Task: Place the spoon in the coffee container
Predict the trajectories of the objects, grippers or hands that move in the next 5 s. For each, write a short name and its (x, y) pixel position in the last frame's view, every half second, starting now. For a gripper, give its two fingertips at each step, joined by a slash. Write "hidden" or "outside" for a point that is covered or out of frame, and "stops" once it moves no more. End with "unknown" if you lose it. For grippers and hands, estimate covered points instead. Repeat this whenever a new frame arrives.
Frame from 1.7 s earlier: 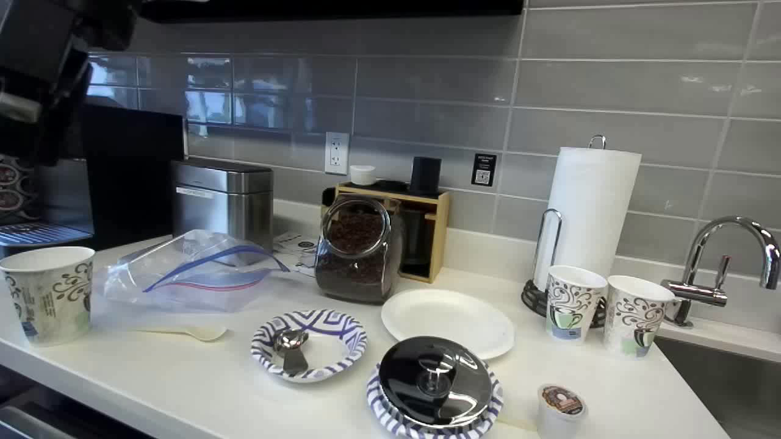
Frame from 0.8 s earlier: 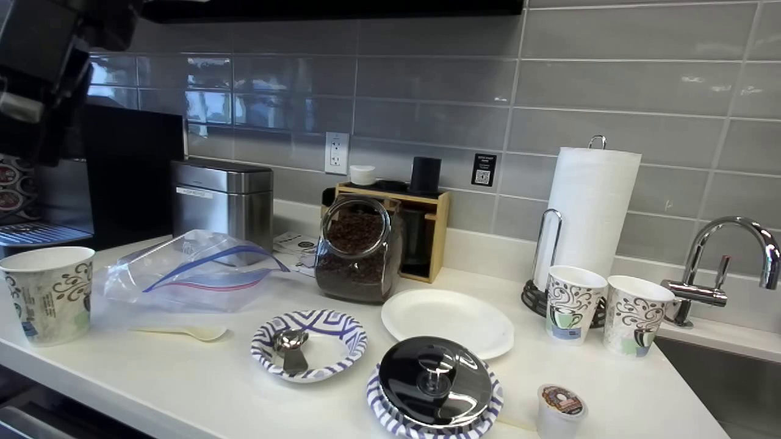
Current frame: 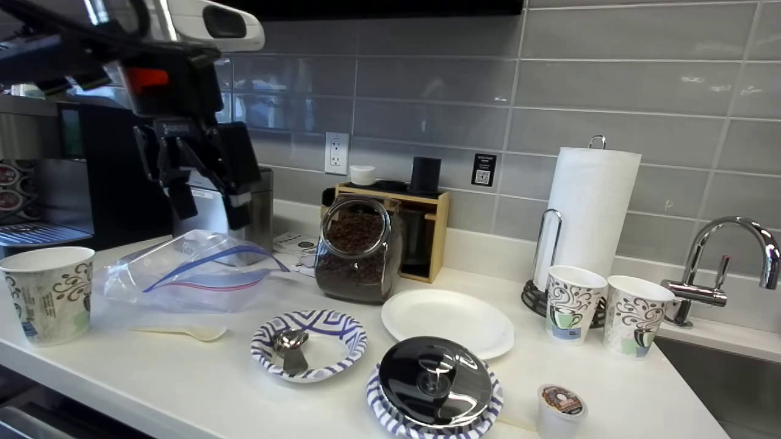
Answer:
gripper: (240, 225)/(190, 217) (264, 256)/(199, 242) (270, 257)/(201, 247) (292, 289)/(213, 286) (296, 332)/(215, 333) (323, 341)/(246, 344) (337, 340)/(265, 344) (341, 341)/(272, 345) (340, 346)/(273, 351) (333, 349)/(281, 353) (319, 352)/(291, 355)

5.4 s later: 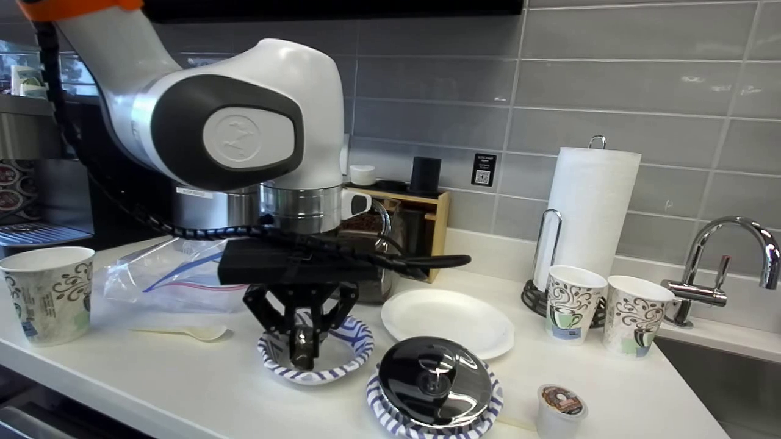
gripper: (313, 351)/(295, 353) (319, 346)/(302, 347) (320, 339)/(303, 340) (323, 334)/(303, 335) (336, 332)/(276, 334) (336, 343)/(265, 347) (339, 353)/(267, 356) (346, 356)/(274, 357) (350, 351)/(282, 350) stops

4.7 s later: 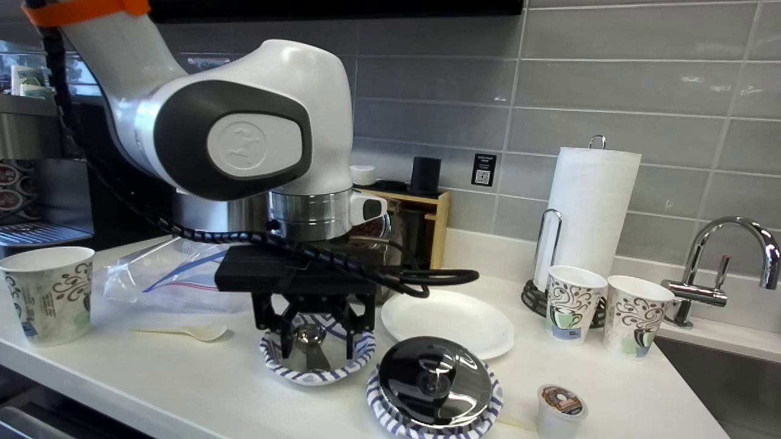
metal scoop spoon: (311, 348) (312, 348) (313, 345) (320, 329) (322, 289) (336, 241) (340, 232) (346, 231) stops
gripper: (347, 352)/(289, 352) (343, 355)/(289, 356) (323, 358)/(308, 358) (324, 335)/(323, 335) (327, 295)/(325, 295) (337, 246)/(336, 246) (347, 235)/(345, 235) (345, 238)/(343, 238) (355, 241)/(354, 241) (352, 235)/(351, 235) (347, 236)/(345, 236)

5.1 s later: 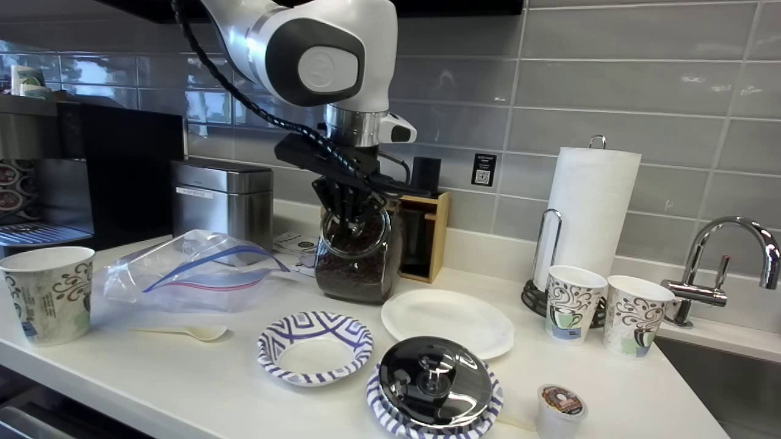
metal scoop spoon: (351, 230) (352, 233) (353, 236) (353, 239) (353, 241) stops
gripper: (346, 236)/(345, 235) (354, 236)/(353, 235) (353, 235)/(352, 234) (356, 236)/(355, 236) (358, 237)/(357, 236) (358, 237)/(357, 236) (368, 242)/(353, 232) (361, 231)/(361, 231) (352, 236)/(352, 235) (354, 229)/(348, 228) (381, 231)/(340, 226)

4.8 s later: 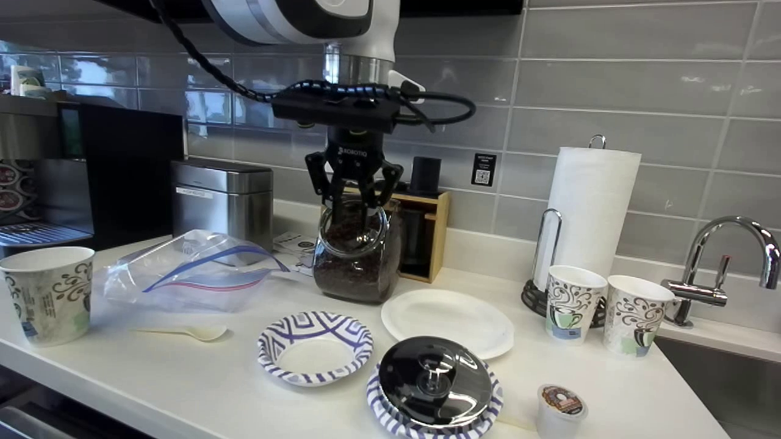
round chrome lid: (434, 382) (434, 382) (434, 382) (434, 382) (434, 382) (434, 382) (434, 382) (434, 382) (435, 373) (436, 357) (437, 341)
gripper: (365, 229)/(339, 224) (409, 242)/(349, 237) (426, 299)/(361, 288) (431, 314)/(364, 300) (445, 350)/(374, 327) (460, 364)/(387, 339) (467, 376)/(394, 350) (471, 386)/(411, 364) (472, 379)/(409, 356) (447, 369)/(412, 357) (450, 342)/(416, 332)

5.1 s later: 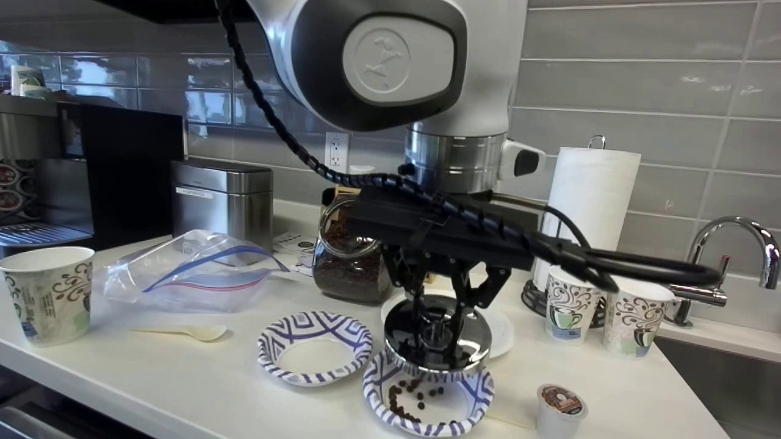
round chrome lid: (437, 337) (422, 268) (392, 234) (363, 216) (352, 213) (351, 217) (351, 223) (353, 227) stops
gripper: (454, 325)/(420, 316) (439, 256)/(407, 251) (403, 217)/(375, 215) (372, 204)/(346, 201) (364, 199)/(339, 196) (360, 205)/(336, 201) (363, 212)/(340, 208) (361, 214)/(339, 210) (361, 216)/(338, 212) (367, 228)/(326, 220) (380, 230)/(333, 222)

